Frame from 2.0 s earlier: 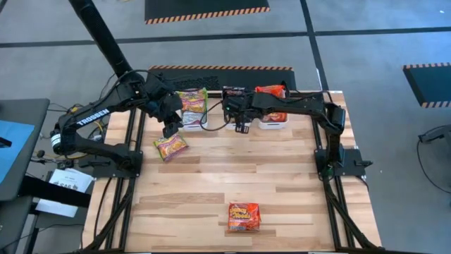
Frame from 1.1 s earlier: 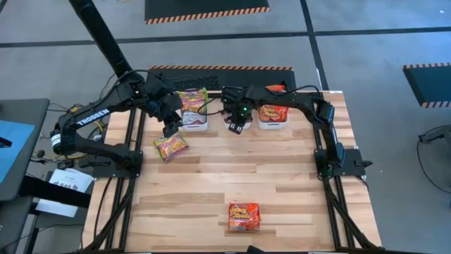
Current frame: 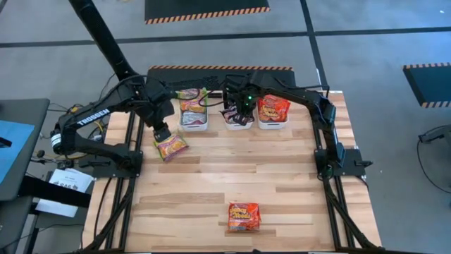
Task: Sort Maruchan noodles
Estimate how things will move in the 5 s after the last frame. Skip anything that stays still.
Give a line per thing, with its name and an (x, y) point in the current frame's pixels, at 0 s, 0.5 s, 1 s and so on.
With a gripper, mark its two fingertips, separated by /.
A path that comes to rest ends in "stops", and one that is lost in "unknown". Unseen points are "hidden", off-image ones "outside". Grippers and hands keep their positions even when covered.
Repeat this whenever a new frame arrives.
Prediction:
robot's left gripper: (165, 128)/(167, 132) (161, 145)/(163, 148) (172, 150)/(174, 153) (171, 143)/(175, 148) (169, 148)/(174, 153) (171, 152)/(171, 152) (168, 150)/(168, 150) (173, 122)/(173, 122) (188, 115)/(188, 115) (193, 116)/(193, 116) (195, 119)/(195, 122)

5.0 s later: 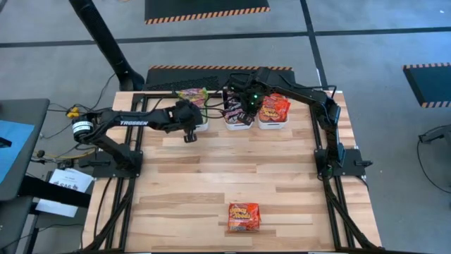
orange noodle packet: (244, 217) (244, 217) (244, 217) (244, 217) (244, 217) (244, 217) hidden hidden hidden (242, 217) (243, 204)
robot's left gripper: (195, 119)/(195, 122) (193, 111)/(195, 117) (182, 109)/(186, 114) (175, 120)/(178, 124) (174, 124)/(176, 128) (173, 125)/(176, 129) (173, 125)/(176, 129) (171, 126)/(174, 130) stops
robot's right gripper: (250, 114)/(252, 111) (253, 116)/(255, 112) (256, 116)/(258, 112) (263, 137)/(265, 133) (264, 172)/(266, 167) (260, 203)/(262, 194) (252, 219)/(253, 210) (246, 222)/(245, 213) (241, 218)/(241, 209) (242, 214)/(242, 214) (241, 200)/(241, 200)

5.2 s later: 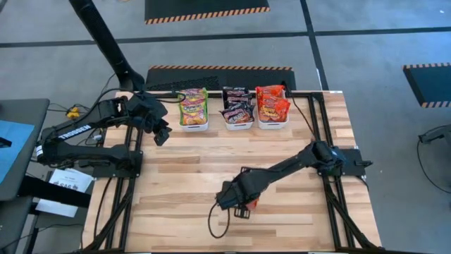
orange noodle packet: (243, 195) (250, 157) (263, 119) (273, 111) stops
robot's right gripper: (244, 193)/(244, 193) (251, 161)/(251, 161) (258, 121)/(258, 121) (272, 104)/(272, 104) (276, 106)/(276, 106) (274, 105)/(274, 104) (276, 111)/(276, 107) (271, 118)/(273, 114) (277, 121)/(279, 117) (271, 121)/(273, 118) (269, 122)/(272, 120)

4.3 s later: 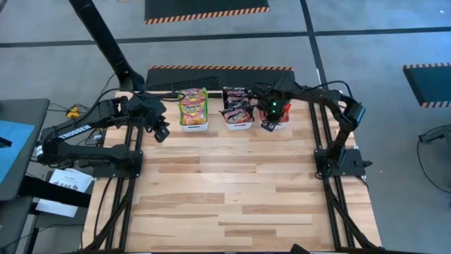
robot's left gripper: (166, 119)/(169, 124) (165, 119)/(168, 124) (165, 120)/(168, 125) (171, 126)/(173, 130) (163, 122)/(165, 127) (172, 131)/(173, 136) (175, 136)/(176, 140) (176, 137)/(177, 140) (175, 135)/(177, 140) stops
robot's right gripper: (274, 122)/(276, 118) (269, 122)/(271, 120) (271, 119)/(274, 117) (260, 112)/(263, 109) (254, 114)/(257, 112) (256, 120)/(258, 118) (269, 117)/(271, 114) (295, 115)/(296, 111) (293, 130)/(293, 127) (286, 143)/(285, 140) (281, 146)/(281, 143)

